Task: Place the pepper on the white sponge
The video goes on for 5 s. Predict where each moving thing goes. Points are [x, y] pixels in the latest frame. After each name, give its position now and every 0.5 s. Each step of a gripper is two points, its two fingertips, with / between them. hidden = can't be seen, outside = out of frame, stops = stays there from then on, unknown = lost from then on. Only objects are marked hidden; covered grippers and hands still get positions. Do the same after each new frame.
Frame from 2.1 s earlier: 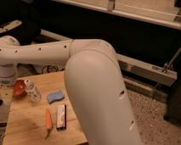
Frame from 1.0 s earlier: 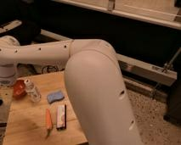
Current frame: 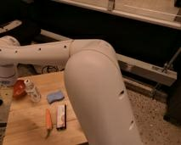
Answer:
robot's right gripper: [6, 105]/[7, 84] [4, 108]/[9, 86] [2, 117]/[12, 93] [10, 125]/[22, 101] [18, 130]/[31, 106] [23, 133]/[38, 111] [28, 134]/[44, 112] [32, 135]/[46, 114] [35, 135]/[49, 115] [36, 134]/[50, 115] [36, 133]/[50, 114]

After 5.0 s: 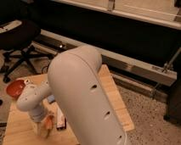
orange pepper with green stem: [49, 121] [49, 121] [49, 122] [49, 123] [47, 123] [46, 120] [48, 115] [51, 104] [55, 96] [56, 92] [54, 92]
robot's right gripper: [36, 133]/[50, 114] [37, 133]/[51, 114] [39, 131]/[50, 115] [41, 127]/[47, 119] [40, 128]/[46, 119] [39, 125]/[45, 116] [40, 119]/[45, 111] [45, 104]/[47, 102] [50, 95]/[51, 92] [51, 91]/[52, 89] [49, 93]/[50, 90]

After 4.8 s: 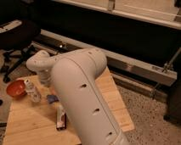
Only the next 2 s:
orange pepper with green stem: [55, 91] [53, 92] [53, 94] [54, 95] [54, 95]
robot's right gripper: [50, 92]/[51, 89] [49, 94]/[50, 91] [49, 97]/[52, 91] [48, 101]/[54, 89] [48, 101]/[54, 89]

